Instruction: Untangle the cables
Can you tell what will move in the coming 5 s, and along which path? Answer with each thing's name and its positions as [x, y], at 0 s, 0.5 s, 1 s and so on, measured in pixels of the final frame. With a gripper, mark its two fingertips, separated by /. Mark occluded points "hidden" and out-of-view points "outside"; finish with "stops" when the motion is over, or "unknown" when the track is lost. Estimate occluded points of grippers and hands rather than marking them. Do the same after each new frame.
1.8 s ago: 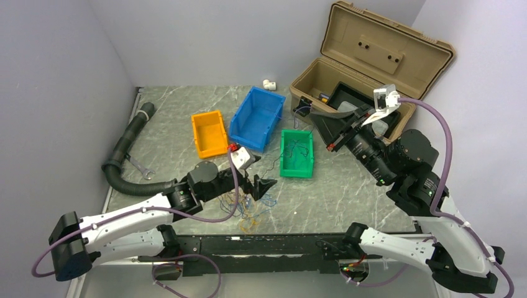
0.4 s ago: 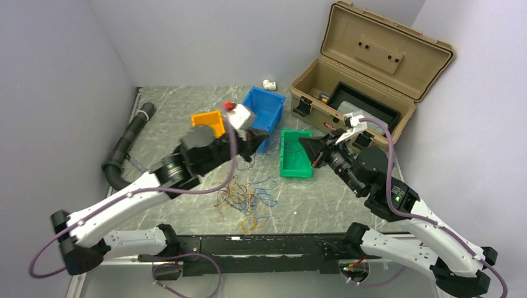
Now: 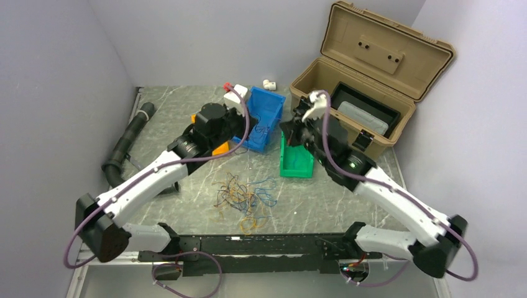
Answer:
thin dark purple cable: [262, 132] [265, 116] stops
thin blue cable: [261, 196] [261, 196] [261, 196] [261, 196] [261, 196] [261, 196] [261, 196] [260, 197] [260, 187] [263, 161] [266, 132]
thin orange cable: [241, 202] [241, 202] [241, 202] [241, 202] [241, 202] [241, 202] [241, 203] [241, 203] [239, 203] [243, 200] [251, 195]
robot's left gripper: [258, 120]/[258, 120] [262, 97]/[262, 97] [244, 91]/[264, 96] [230, 121]/[252, 128] [221, 175]/[242, 183] [227, 174]/[246, 183] [232, 177]/[251, 185] [229, 175]/[248, 182] [231, 172]/[249, 180] [235, 158]/[252, 170] [250, 163]/[262, 178]
robot's right gripper: [282, 123]/[282, 123] [276, 90]/[276, 90] [267, 89]/[276, 90] [274, 108]/[289, 107] [268, 178]/[282, 168] [272, 189]/[288, 184] [265, 198]/[282, 193] [266, 199]/[270, 197] [267, 182]/[267, 182] [272, 157]/[272, 157] [277, 116]/[277, 116]

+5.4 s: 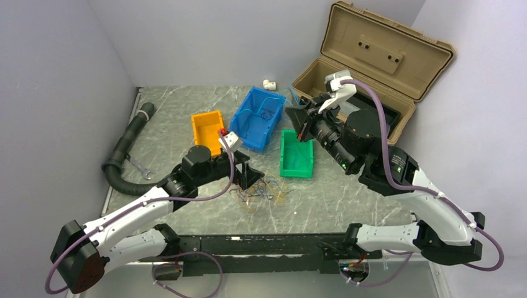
thin blue cable: [268, 109] [299, 108] [310, 114] [307, 125] [304, 135] [302, 145] [301, 153] [301, 156] stops
robot's left gripper: [250, 158]/[264, 173] [241, 159]/[258, 171] [236, 160]/[254, 171] [233, 162]/[252, 173] [231, 163]/[250, 174] [230, 164]/[250, 174] [229, 164]/[249, 174] [230, 164]/[249, 174] stops
robot's right gripper: [289, 107]/[289, 107] [327, 109]/[327, 109] [326, 123]/[326, 123] [321, 129]/[321, 129] [309, 134]/[309, 134] [300, 143]/[300, 143] [311, 150]/[311, 150] [313, 156]/[313, 156] [299, 154]/[299, 154] [296, 148]/[306, 149] [288, 149]/[306, 148]

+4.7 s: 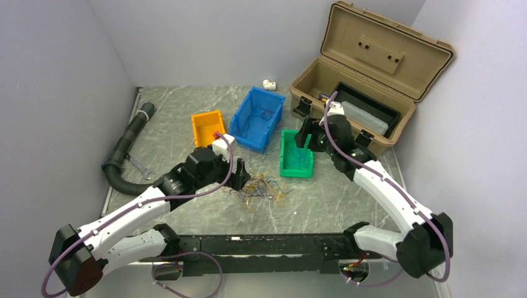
tangled bundle of thin cables: [259, 190] [259, 190] [260, 190] [262, 187] [265, 183] [268, 188] [266, 191] [262, 193] [255, 192] [246, 187] [244, 182]
thin orange cable: [258, 189] [258, 189] [258, 188] [260, 185] [263, 180] [265, 186] [263, 189] [260, 192] [253, 189] [243, 180] [238, 169]
robot's left gripper: [230, 166]/[250, 176] [233, 174]/[253, 183] [236, 180]/[254, 187] [231, 181]/[246, 187] [223, 155]/[241, 169] [230, 152]/[243, 169] [246, 162]/[254, 176] [254, 166]/[260, 178] [261, 168]/[261, 168] [252, 149]/[252, 149] [255, 142]/[255, 142]
robot's right gripper: [296, 137]/[313, 139] [278, 173]/[294, 170] [272, 182]/[281, 177] [274, 177]/[275, 177] [267, 145]/[267, 144] [265, 164]/[265, 164] [264, 172]/[264, 172] [263, 175]/[263, 175] [261, 177]/[270, 164] [268, 188]/[279, 170] [256, 186]/[265, 164]

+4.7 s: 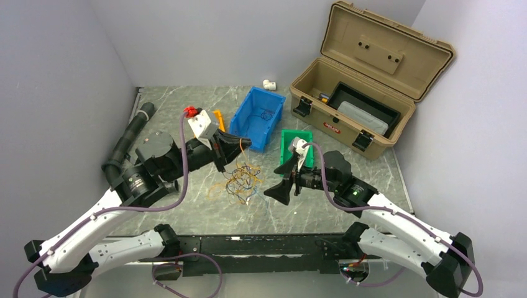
tangled bundle of thin cables: [241, 183] [247, 182] [266, 184] [277, 189] [255, 196] [245, 197] [259, 197] [278, 197] [297, 198] [294, 208] [294, 208]
thin orange cable: [237, 173] [238, 165] [222, 155] [214, 156] [202, 170] [195, 170] [189, 158] [183, 144] [176, 129] [188, 142] [188, 138]
robot's left gripper: [252, 141]/[252, 141] [257, 139]/[257, 139] [178, 115]/[178, 115] [162, 122]/[162, 122] [188, 126]/[188, 126] [192, 127]/[192, 127] [203, 114]/[203, 114] [189, 97]/[189, 97] [141, 94]/[141, 94] [179, 97]/[179, 97] [184, 93]/[184, 93]
robot's right gripper: [264, 192]/[273, 172] [249, 178]/[252, 170] [292, 181]/[292, 181] [315, 188]/[315, 188] [290, 185]/[310, 180] [257, 192]/[270, 175] [229, 197]/[237, 176] [241, 184]/[241, 184] [303, 186]/[303, 186] [293, 186]/[310, 186] [287, 184]/[307, 180]

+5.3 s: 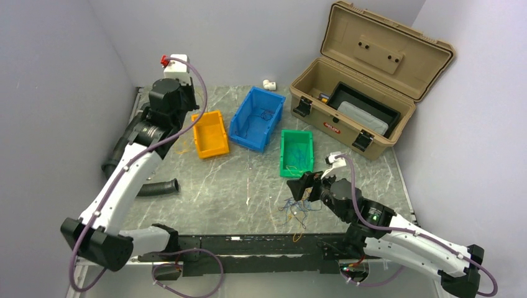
tangled bundle of thin cables: [294, 208] [294, 208] [294, 208] [294, 208] [294, 208] [294, 208] [294, 208] [294, 208] [294, 208] [285, 209] [266, 197]
thin orange cable: [189, 136] [198, 129] [203, 129] [208, 131] stops
robot's left gripper: [190, 89]/[190, 89] [192, 83]/[192, 83] [194, 89]/[194, 89] [195, 111]/[195, 111] [202, 121]/[202, 121] [216, 132]/[216, 132] [208, 128]/[214, 126] [212, 125]/[228, 125] [240, 159]/[255, 165] [241, 157]/[255, 165] [236, 155]/[249, 170]
robot's right gripper: [288, 180]/[308, 176] [291, 178]/[311, 173] [292, 178]/[313, 173] [294, 177]/[314, 172] [294, 178]/[314, 173] [296, 178]/[316, 173] [298, 178]/[318, 173] [294, 185]/[314, 184] [298, 193]/[313, 193] [287, 195]/[287, 194] [260, 176]/[260, 176]

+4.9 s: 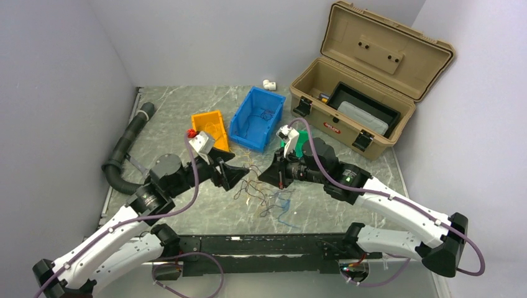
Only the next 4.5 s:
robot's left gripper: [235, 155]/[249, 169] [248, 159]/[257, 177] [246, 159]/[256, 178] [244, 159]/[254, 177] [245, 169]/[258, 178] [247, 180]/[260, 184] [252, 187]/[254, 187] [252, 169]/[252, 169] [245, 163]/[245, 163] [245, 161]/[245, 161]
robot's right gripper: [260, 176]/[260, 176] [259, 176]/[259, 176] [260, 176]/[260, 175] [260, 188]/[274, 180] [277, 191]/[291, 186] [282, 186]/[296, 182] [286, 183]/[300, 180] [283, 187]/[297, 184] [269, 199]/[286, 193] [253, 205]/[268, 197]

